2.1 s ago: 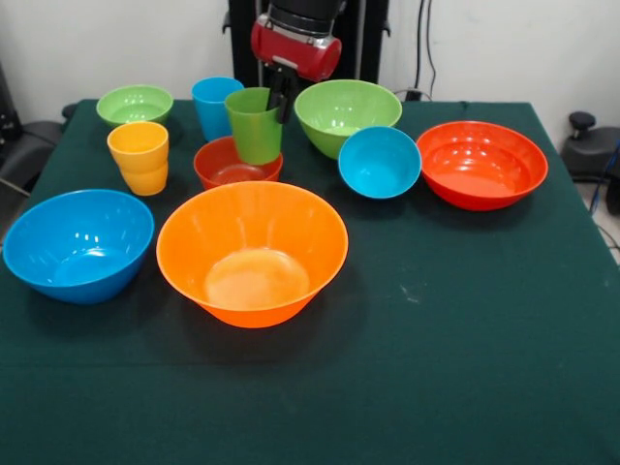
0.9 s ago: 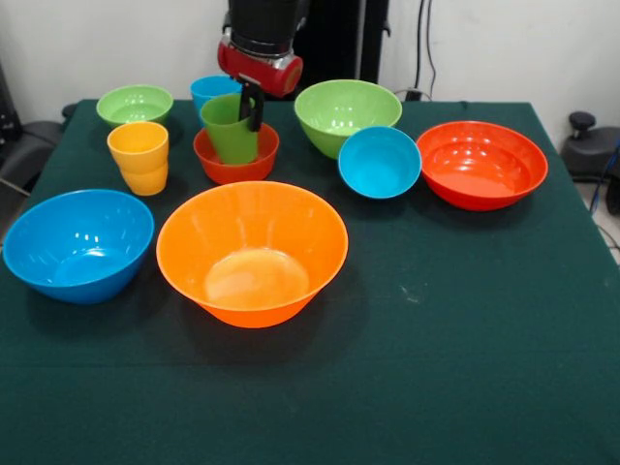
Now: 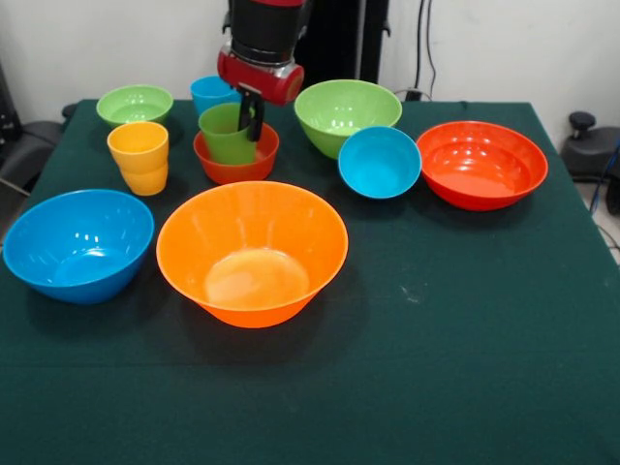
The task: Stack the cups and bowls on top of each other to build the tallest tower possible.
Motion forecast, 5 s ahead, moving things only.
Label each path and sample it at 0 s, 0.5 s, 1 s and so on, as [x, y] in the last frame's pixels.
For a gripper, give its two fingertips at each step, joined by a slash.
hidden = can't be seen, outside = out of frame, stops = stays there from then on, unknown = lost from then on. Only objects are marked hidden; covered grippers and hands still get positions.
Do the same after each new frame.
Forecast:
green cup: [230, 139] [227, 140] [231, 142] [236, 144] [245, 146] [252, 147] [262, 152] [280, 166] [292, 177] [297, 185] [306, 195]
small red bowl: [236, 154] [236, 154] [237, 154] [240, 155] [253, 156] [261, 157] [271, 160] [283, 163] [292, 169] [301, 175] [312, 185]
large orange bowl: [252, 253] [252, 253] [252, 253] [252, 253] [252, 253] [252, 253] [252, 253] [252, 255] [252, 260] [252, 268] [252, 274]
gripper: [252, 139]/[252, 139] [249, 146]/[249, 146] [253, 158]/[253, 158] [261, 159]/[261, 159] [270, 162]/[270, 162] [277, 164]/[277, 164] [284, 170]/[284, 170] [307, 185]/[307, 185] [323, 201]/[323, 201] [327, 211]/[327, 211] [333, 220]/[333, 220]

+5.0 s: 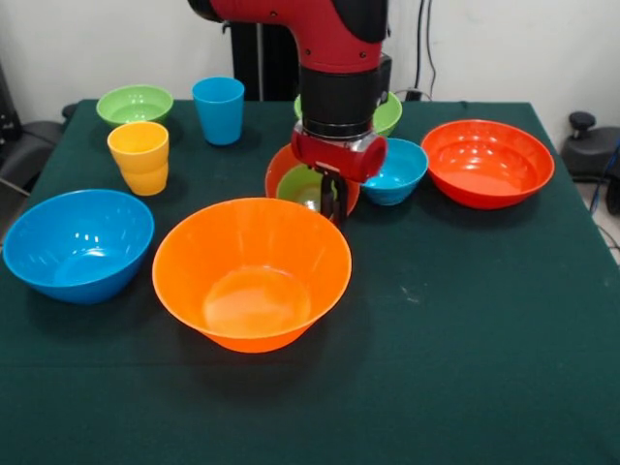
green cup: [306, 195] [345, 219] [375, 237] [401, 256] [432, 283] [452, 300] [455, 300] [454, 293] [446, 285] [475, 281] [494, 284]
small red bowl: [312, 185] [356, 208] [392, 226] [422, 247] [457, 277] [482, 297] [488, 300] [486, 296] [478, 289] [492, 292] [496, 294]
gripper: [335, 221]/[335, 221] [374, 245]/[374, 245] [407, 263]/[407, 263] [426, 281]/[426, 281] [456, 312]/[456, 312] [482, 338]/[482, 338] [472, 325]/[472, 325] [466, 317]/[466, 317] [451, 307]/[451, 307] [492, 309]/[456, 291] [490, 291]/[455, 274]

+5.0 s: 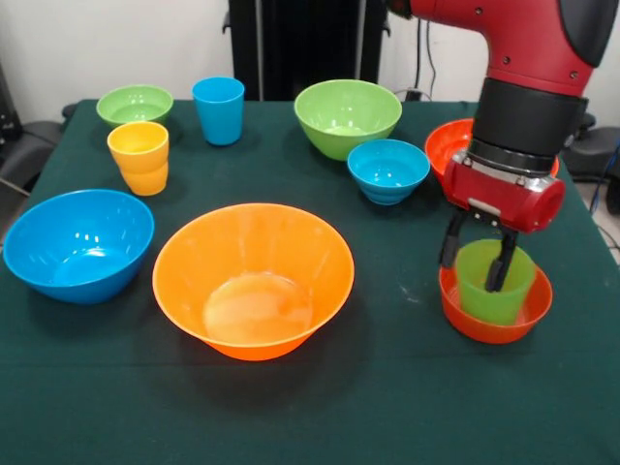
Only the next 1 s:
green cup: [494, 284] [509, 286] [509, 286]
gripper: [490, 292]/[455, 274] [450, 264]/[420, 246] [442, 247]/[413, 230]

